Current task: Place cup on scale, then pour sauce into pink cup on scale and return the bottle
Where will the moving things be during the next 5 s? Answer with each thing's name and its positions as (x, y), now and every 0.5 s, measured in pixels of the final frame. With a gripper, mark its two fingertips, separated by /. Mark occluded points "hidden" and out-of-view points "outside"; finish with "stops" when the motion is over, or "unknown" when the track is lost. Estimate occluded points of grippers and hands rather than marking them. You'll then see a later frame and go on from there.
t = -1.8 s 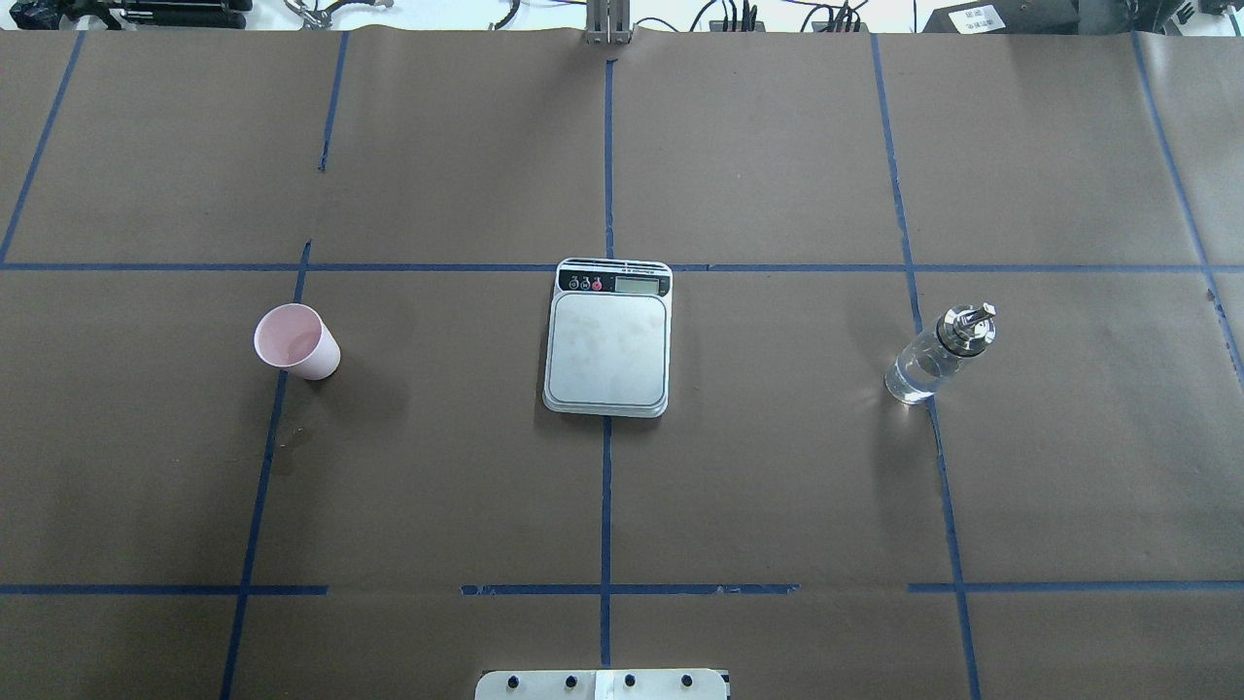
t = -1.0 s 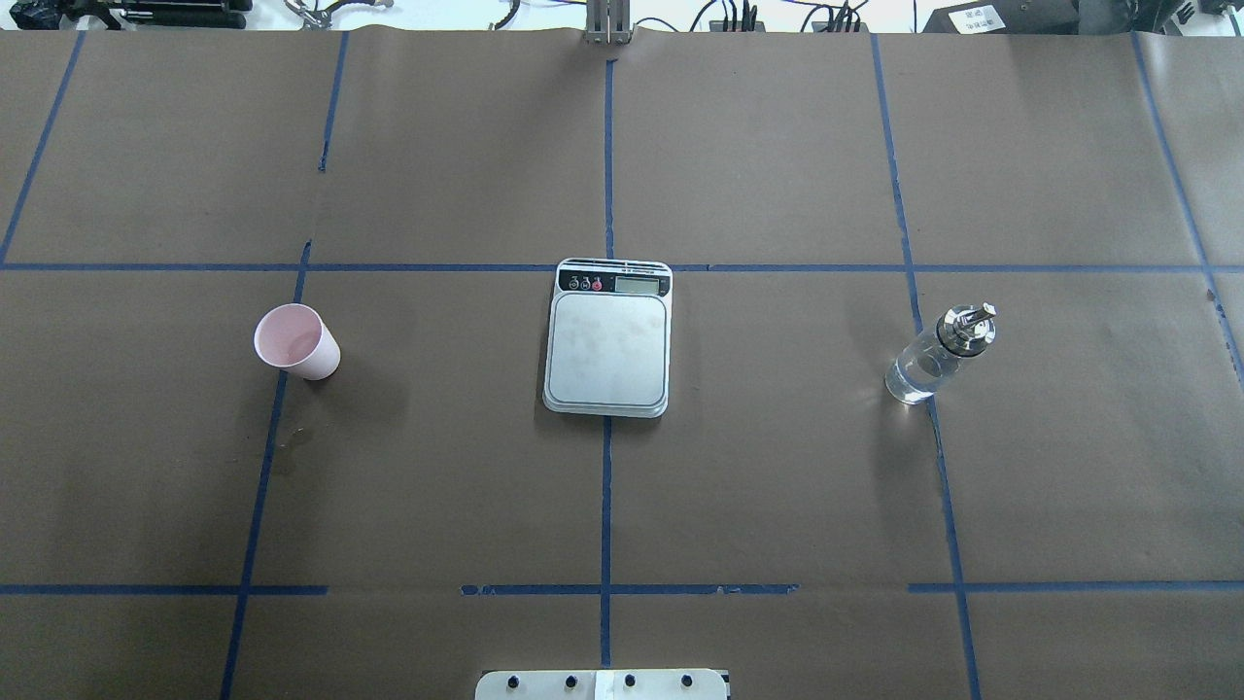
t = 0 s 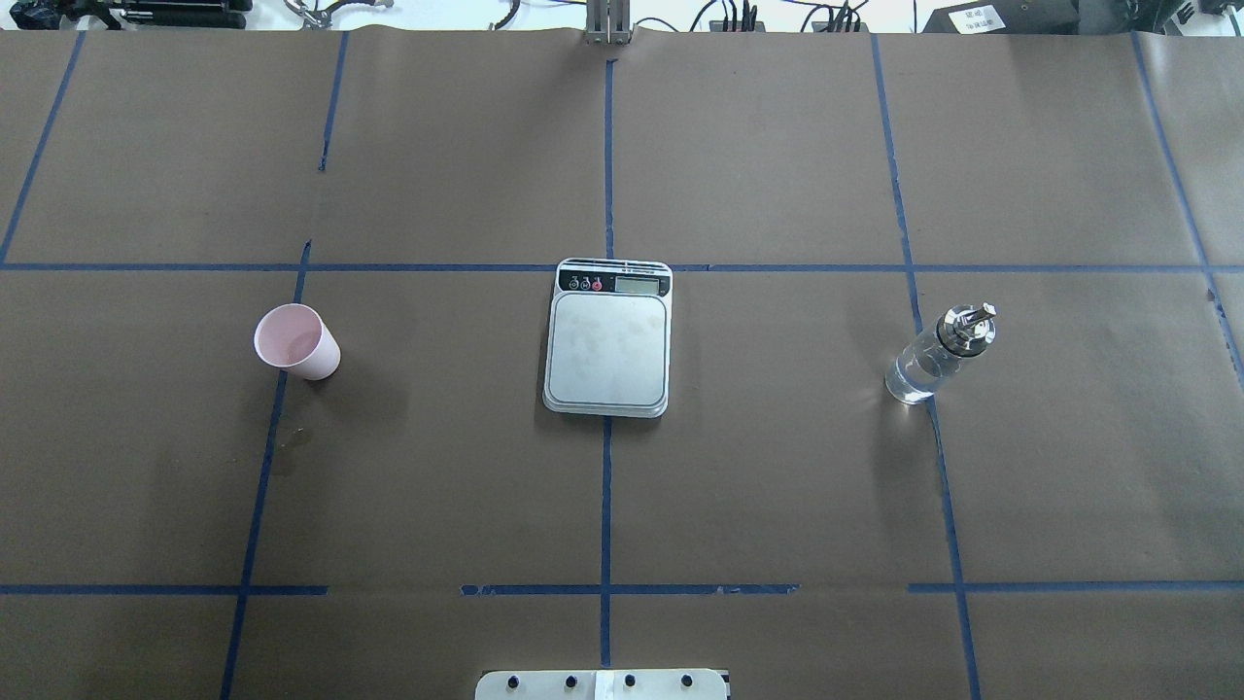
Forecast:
pink cup: (297, 342) (297, 342) (297, 342) (297, 342) (297, 342) (297, 342) (338, 323) (408, 307) (560, 326) (594, 320) (602, 324)
robot's left gripper: outside (13, 287)/(75, 295) (163, 315)/(229, 322) (214, 330)/(279, 339) (229, 330)/(286, 338) (247, 334)/(288, 340) (276, 336)/(278, 336) (376, 308)/(378, 308) (527, 327)/(529, 327) (562, 315)/(565, 315) (571, 326)/(573, 325)

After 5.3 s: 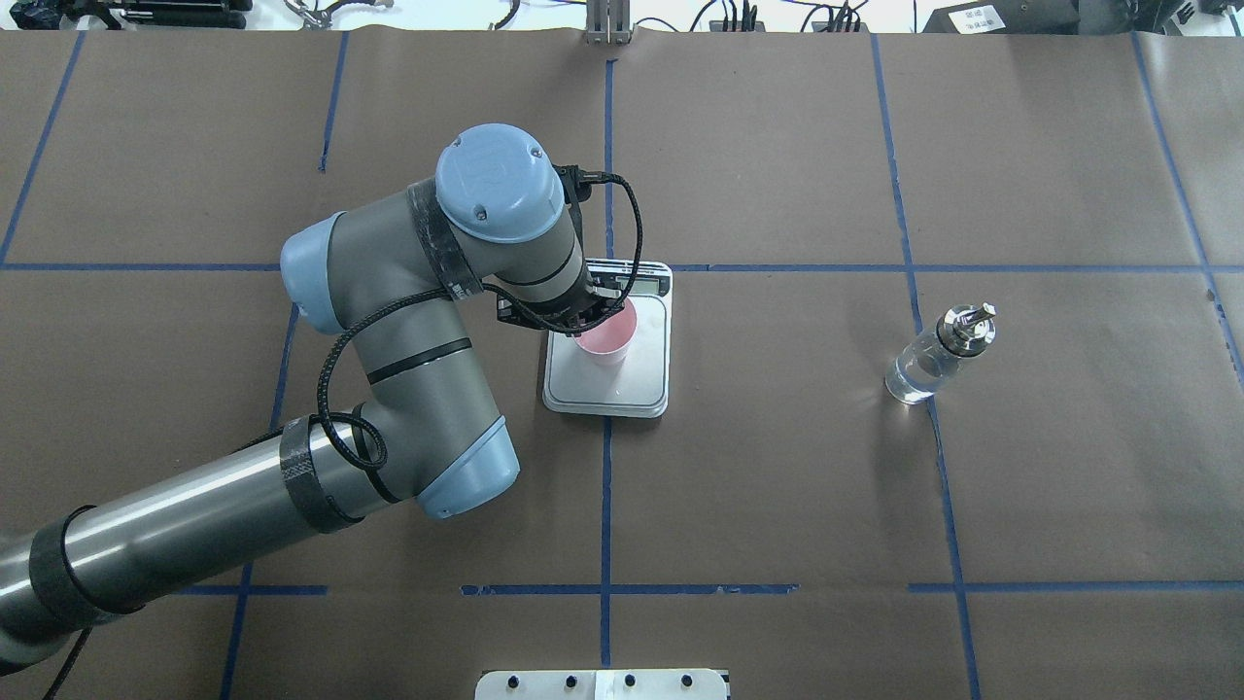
robot's left gripper: (572, 327)/(575, 327) (561, 326)/(592, 323) (513, 314)/(561, 310) (489, 312)/(537, 308) (485, 314)/(534, 310) (483, 314)/(534, 310) (481, 313)/(535, 308) (442, 298)/(501, 294) (259, 249)/(321, 261) (103, 226)/(167, 252) (49, 221)/(113, 254)
robot's right gripper: outside outside (1229, 278)/outside (1068, 276)/(1119, 269) (1000, 320)/(1047, 312) (962, 399)/(1018, 380) (948, 424)/(1017, 406) (929, 427)/(1003, 415) (907, 409)/(981, 399) (904, 398)/(978, 389) (903, 387)/(977, 380)

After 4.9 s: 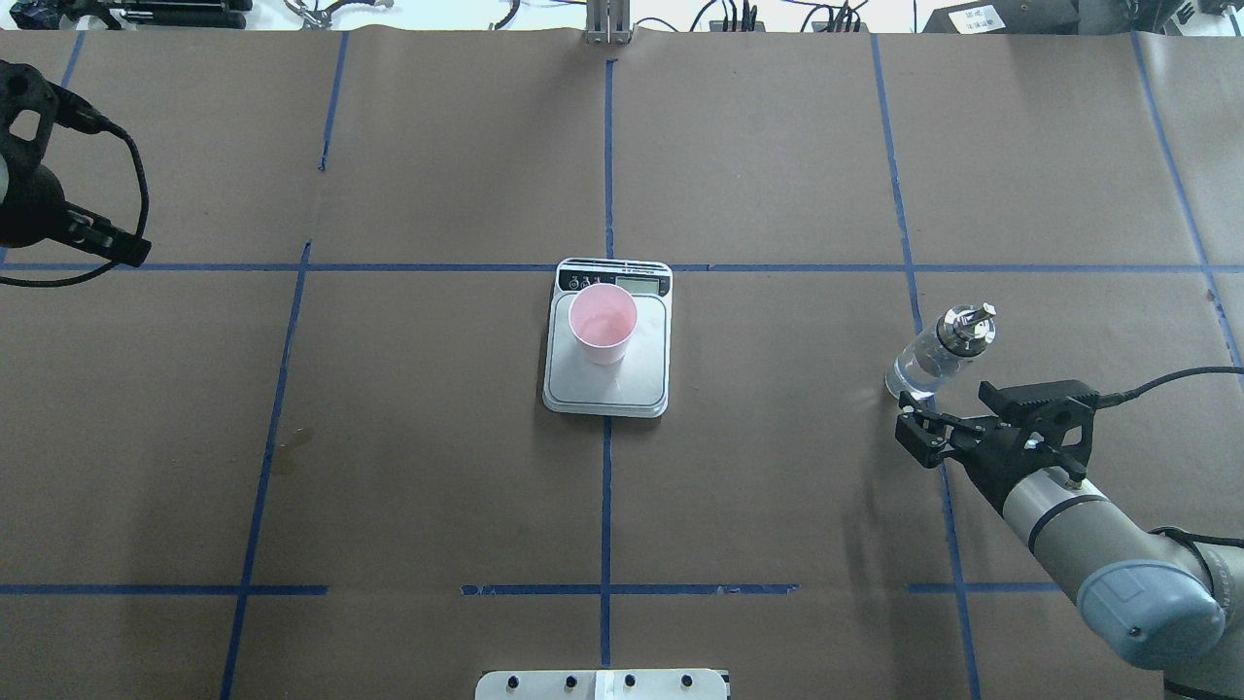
clear glass bottle with metal spout: (939, 356) (939, 356) (939, 356) (939, 356) (939, 356) (941, 353) (944, 351) (914, 339) (868, 322) (784, 274) (738, 245)
robot's right gripper: (906, 391)/(980, 383) (891, 377)/(964, 370) (899, 370)/(972, 364) (898, 364)/(970, 358) (895, 357)/(967, 352) (892, 350)/(960, 346) (900, 340)/(957, 336) (890, 325)/(942, 317) (826, 307)/(879, 297) (737, 271)/(790, 258) (722, 257)/(774, 243)

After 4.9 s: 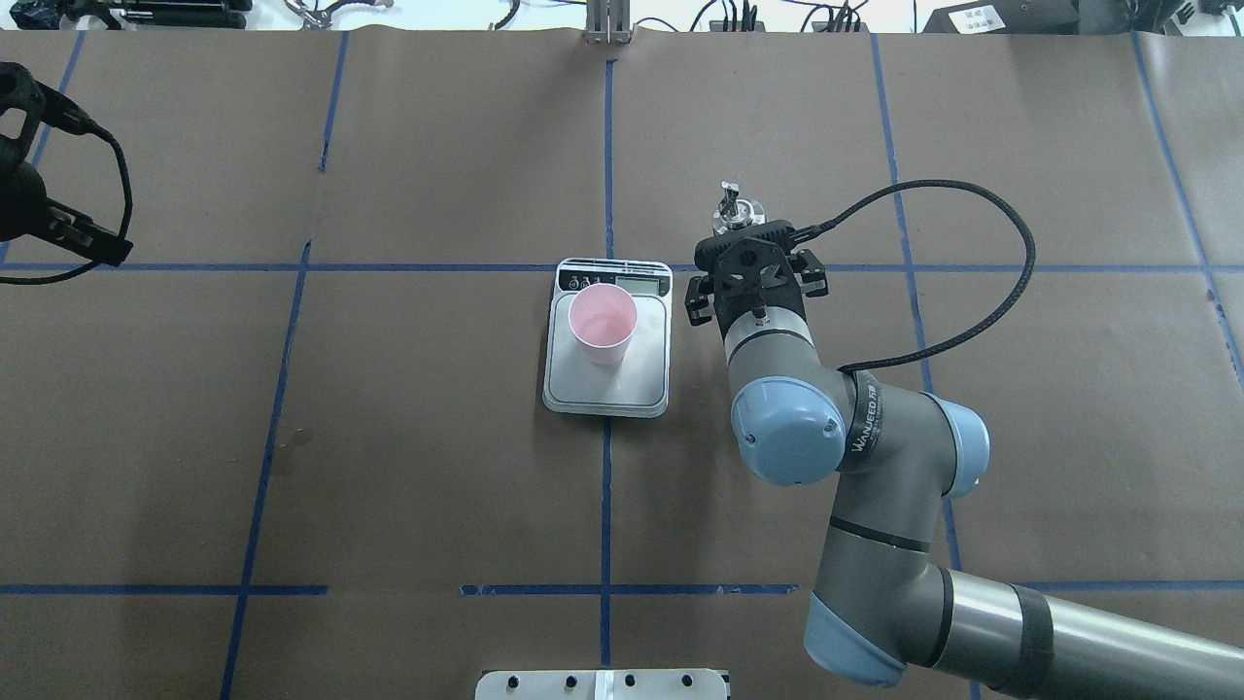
robot's right gripper: (721, 260)/(773, 246) (718, 243)/(771, 228) (720, 251)/(767, 223) (730, 268)/(767, 234) (734, 279)/(759, 242) (745, 275)/(762, 237) (754, 268)/(761, 229) (757, 261)/(753, 221) (760, 258)/(748, 218) stops

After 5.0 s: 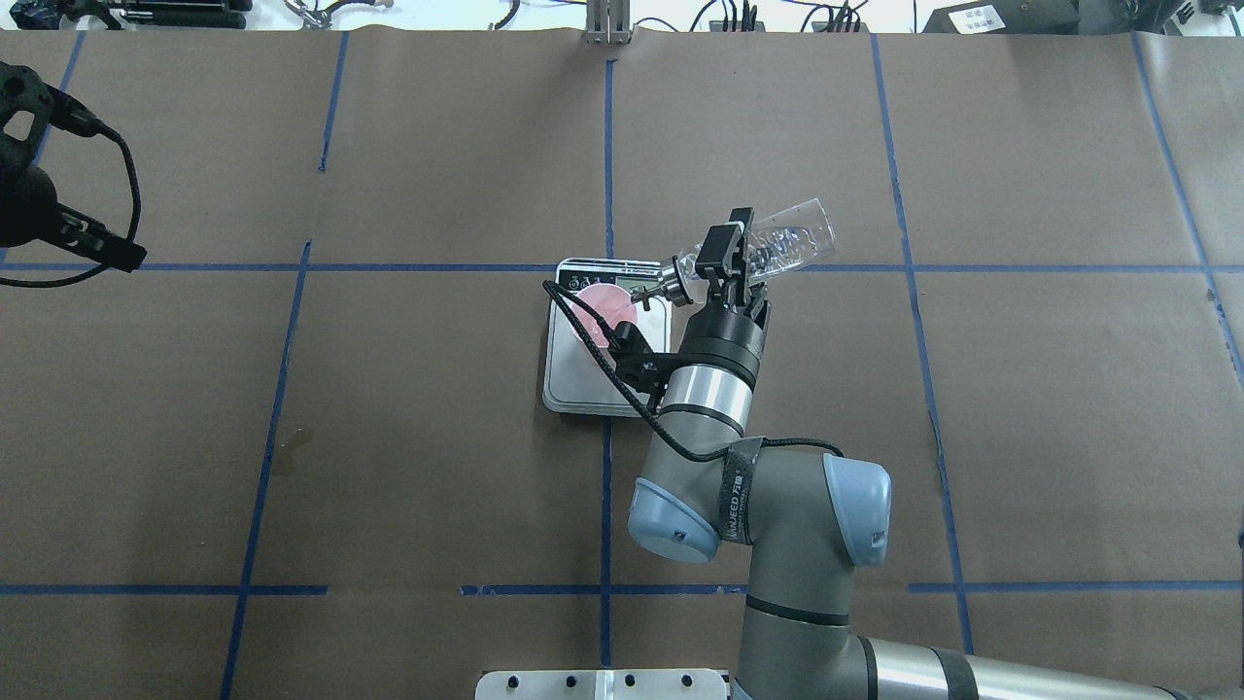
clear glass bottle with metal spout: (746, 255) (750, 257) (744, 271) (737, 290) (805, 308) (855, 312) (904, 315) (924, 320) (934, 324) stops
robot's right gripper: (760, 252)/(745, 212) (759, 252)/(757, 212) (744, 267)/(762, 231) (726, 283)/(765, 255) (772, 295)/(826, 275) (839, 298)/(895, 293) (864, 298)/(918, 303) (890, 301)/(943, 308) (897, 305)/(948, 312) (902, 308)/(954, 314) (907, 310)/(959, 316)

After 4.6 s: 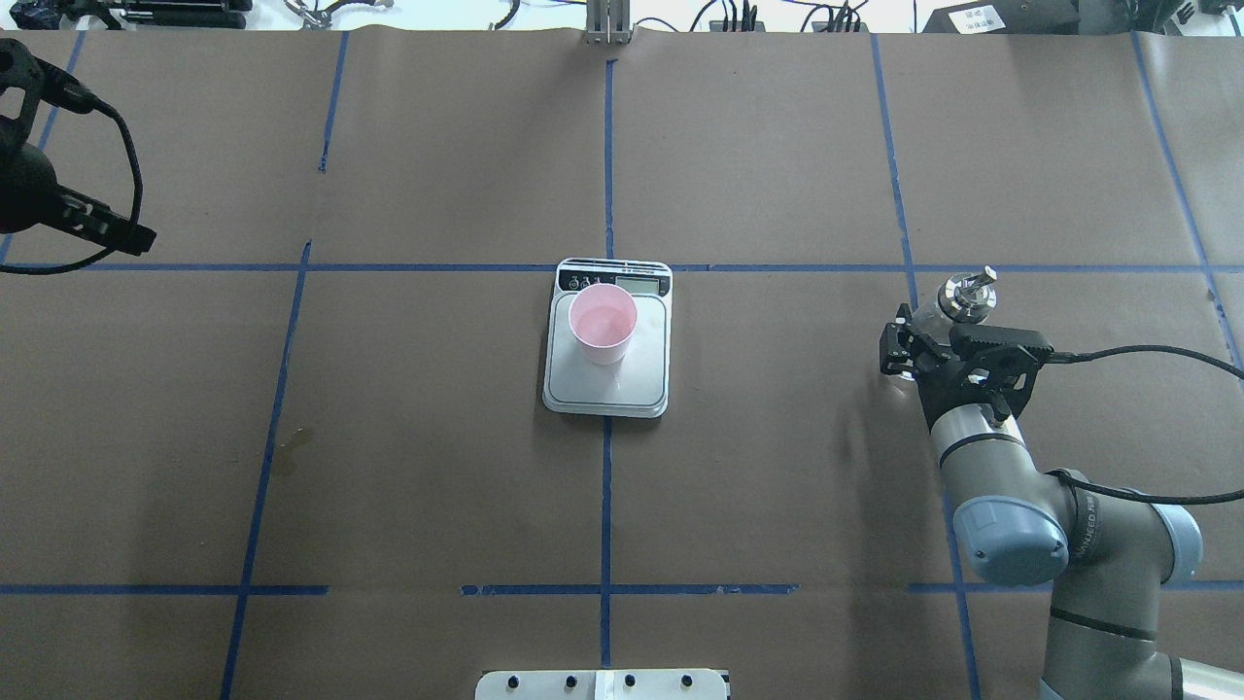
robot's right gripper: (905, 309)/(957, 315) (907, 311)/(959, 317) (907, 313)/(959, 318) (902, 316)/(964, 322) (900, 318)/(974, 325) (919, 332)/(991, 339) (905, 343)/(978, 350) (893, 384)/(965, 386) (935, 432)/(1008, 429) (1014, 456)/(1085, 448) (1123, 397)/(1190, 385)

